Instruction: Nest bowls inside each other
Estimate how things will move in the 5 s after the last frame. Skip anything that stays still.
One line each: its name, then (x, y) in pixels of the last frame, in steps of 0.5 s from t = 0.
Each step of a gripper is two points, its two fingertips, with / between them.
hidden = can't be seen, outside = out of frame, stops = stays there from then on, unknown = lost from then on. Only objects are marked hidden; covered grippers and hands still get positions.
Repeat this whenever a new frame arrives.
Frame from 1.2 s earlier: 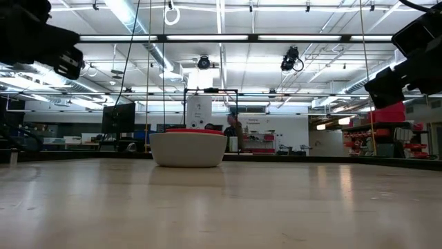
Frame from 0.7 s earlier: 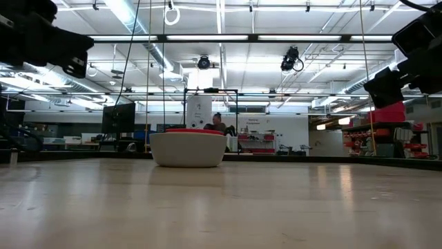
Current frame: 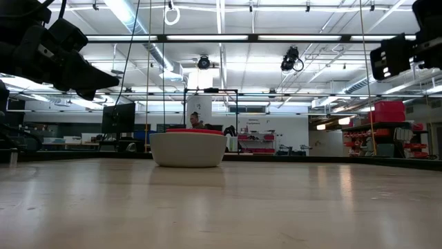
robot's left gripper: (117, 84)/(117, 84) (117, 83)/(117, 83) (118, 84)/(118, 84) (118, 84)/(118, 84) (110, 70)/(110, 70) (112, 67)/(112, 67) (112, 68)/(112, 68) (112, 67)/(112, 67) (113, 70)/(112, 69) (107, 63)/(105, 62) (111, 71)/(110, 70)
robot's right gripper: (425, 32)/(381, 53) (385, 42)/(361, 52) (390, 67)/(363, 79) (397, 57)/(365, 71) (396, 57)/(365, 71) (387, 54)/(362, 64) (419, 36)/(379, 50) (368, 64)/(346, 71) (356, 75)/(339, 84) (354, 93)/(340, 100) (353, 93)/(340, 100)

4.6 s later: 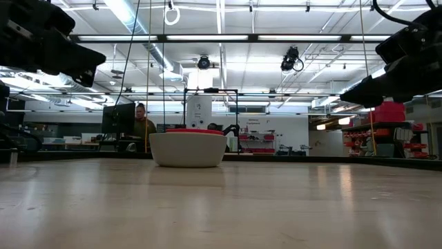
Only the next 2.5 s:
robot's left gripper: (105, 60)/(104, 58) (113, 70)/(112, 70) stops

